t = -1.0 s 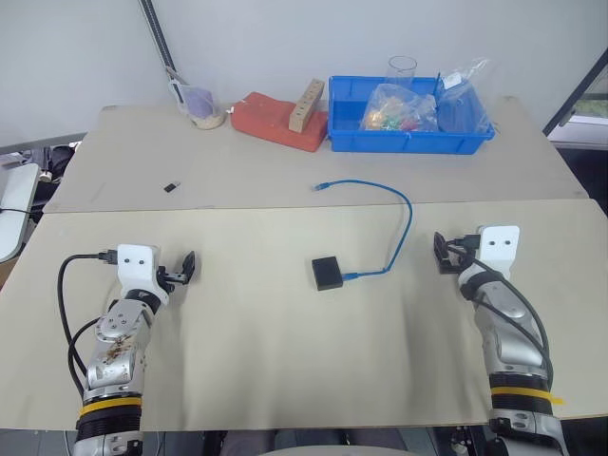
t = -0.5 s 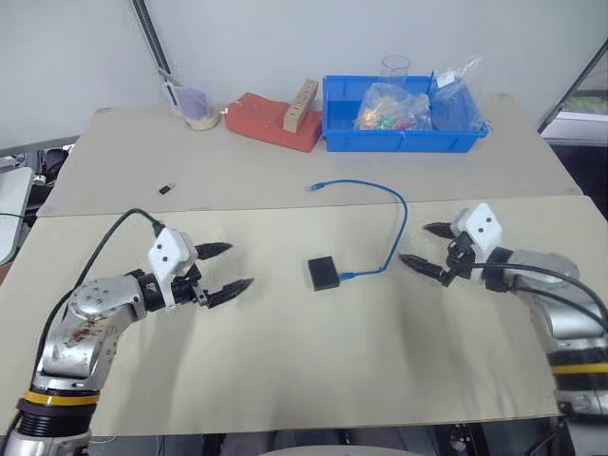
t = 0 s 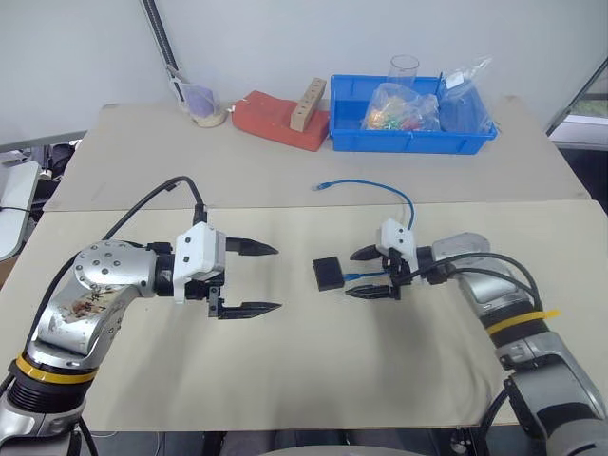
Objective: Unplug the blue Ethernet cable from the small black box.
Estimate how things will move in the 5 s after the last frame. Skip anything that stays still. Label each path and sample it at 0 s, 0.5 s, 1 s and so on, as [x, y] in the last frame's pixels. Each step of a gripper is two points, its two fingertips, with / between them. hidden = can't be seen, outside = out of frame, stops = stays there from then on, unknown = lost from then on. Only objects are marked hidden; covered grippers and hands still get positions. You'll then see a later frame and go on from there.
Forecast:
small black box: [327, 273] [325, 263] [312, 225] [288, 224] [290, 226] [296, 231] [295, 235] [295, 240] [279, 245] [261, 240] [234, 226]
blue Ethernet cable: [376, 224] [374, 223] [371, 207] [359, 204] [357, 203] [356, 206] [358, 209] [365, 215] [389, 225] [391, 231] [391, 231]
left gripper: [282, 305]/[279, 252] [287, 312]/[285, 254] [287, 245]/[267, 225] [299, 237]/[289, 223] [299, 239]/[291, 228] [304, 247]/[297, 232] [303, 251]/[296, 236] [304, 256]/[296, 240] [287, 260]/[280, 243] [269, 252]/[261, 238] [245, 233]/[232, 223]
right gripper: [345, 292]/[350, 257] [345, 276]/[347, 271] [333, 236]/[334, 231] [317, 231]/[315, 224] [317, 248]/[314, 214] [321, 250]/[321, 224] [315, 246]/[315, 239] [327, 248]/[329, 243] [352, 262]/[354, 256] [346, 266]/[356, 237] [319, 240]/[338, 203]

